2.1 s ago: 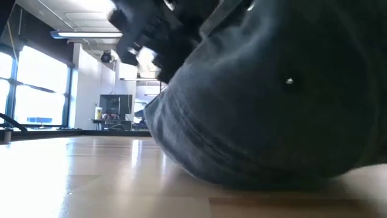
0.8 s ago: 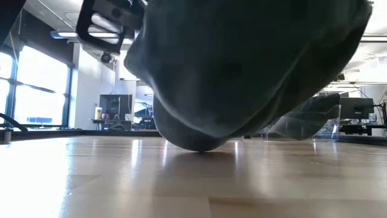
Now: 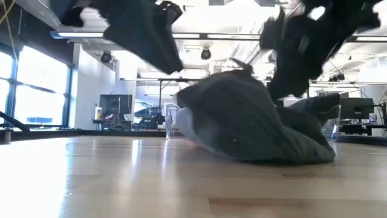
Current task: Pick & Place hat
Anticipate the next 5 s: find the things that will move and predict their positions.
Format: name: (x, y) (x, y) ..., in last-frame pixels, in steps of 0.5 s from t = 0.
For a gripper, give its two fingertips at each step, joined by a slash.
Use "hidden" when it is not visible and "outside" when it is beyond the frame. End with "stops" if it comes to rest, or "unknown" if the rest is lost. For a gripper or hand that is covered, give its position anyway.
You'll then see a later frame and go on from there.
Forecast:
dark gray baseball cap: (248, 121) (251, 127) (241, 130) (242, 132) (242, 132) (245, 132) (254, 121) (254, 122) (254, 123) (254, 123) (244, 125)
robot's left gripper: (183, 70)/(176, 72) (238, 54)/(235, 52) (220, 130)/(224, 133) (188, 96)/(190, 102) (171, 118)/(171, 124) (237, 121)/(241, 123) (199, 130)/(201, 133) (239, 106)/(235, 112) (248, 125)/(240, 140) (255, 139)/(251, 159) (268, 151)/(267, 152)
robot's right gripper: (260, 100)/(260, 100) (265, 119)/(265, 121) (289, 74)/(280, 87) (294, 82)/(270, 86) (291, 147)/(269, 135) (295, 131)/(294, 131) (316, 107)/(315, 106) (316, 108)/(315, 108) (314, 108)/(314, 107) (312, 107)/(312, 107) (318, 106)/(318, 106)

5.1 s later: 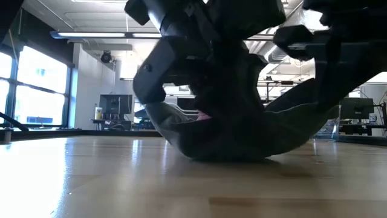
dark gray baseball cap: (242, 126) (241, 122) (242, 132) (242, 132) (242, 132) (242, 132) (243, 100) (273, 46) (298, 41) (281, 68) (289, 74)
robot's left gripper: (266, 146)/(265, 147) (261, 129)/(259, 131) (251, 110)/(247, 106) (174, 82)/(169, 91) (148, 116)/(146, 130) (162, 97)/(163, 110) (135, 41)/(137, 55) (157, 78)/(157, 93) (229, 105)/(233, 112) (228, 114)/(231, 122) (227, 129)/(229, 139)
robot's right gripper: (318, 108)/(318, 108) (337, 118)/(311, 110) (349, 121)/(318, 113) (336, 101)/(302, 95) (271, 115)/(246, 105) (258, 148)/(244, 139) (261, 82)/(258, 82) outside (285, 7)/(286, 8) (271, 43)/(272, 43) (275, 47)/(276, 48)

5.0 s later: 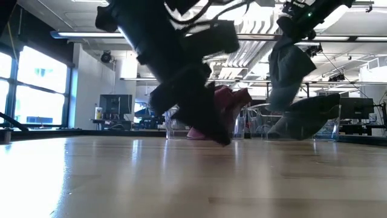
dark gray baseball cap: (289, 74) (287, 88) (293, 107) (294, 108) (294, 109) (294, 112) stops
robot's right gripper: (275, 47)/(276, 48) (268, 63)/(268, 63) (291, 83)/(292, 82) (293, 87)/(297, 86) (295, 76)/(303, 78) (301, 82)/(303, 83) (315, 90)/(315, 90) (285, 83)/(285, 83) (280, 99)/(280, 99) (276, 65)/(276, 65) (295, 32)/(294, 32)

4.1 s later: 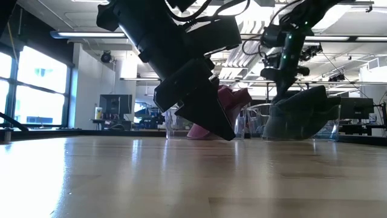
robot's left gripper: (229, 127)/(231, 138) (229, 127)/(232, 137) (228, 128)/(232, 136) (222, 107)/(227, 113) (194, 77)/(199, 77) (164, 65)/(168, 62) (138, 61)/(139, 59) (114, 47)/(114, 47) (104, 59)/(104, 59) (96, 53)/(96, 53) (98, 57)/(98, 57)
robot's right gripper: (280, 97)/(280, 97) (280, 55)/(280, 56) (296, 37)/(295, 37) (302, 50)/(302, 50) (313, 61)/(313, 61) (311, 49)/(311, 49) stops

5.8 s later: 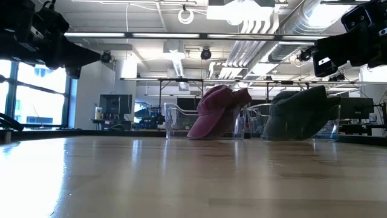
robot's left gripper: (99, 58)/(99, 58) (101, 69)/(101, 69) stops
robot's right gripper: (316, 46)/(316, 47) (316, 46)/(315, 46) (311, 47)/(310, 48) (317, 40)/(316, 41) (309, 50)/(307, 51) stops

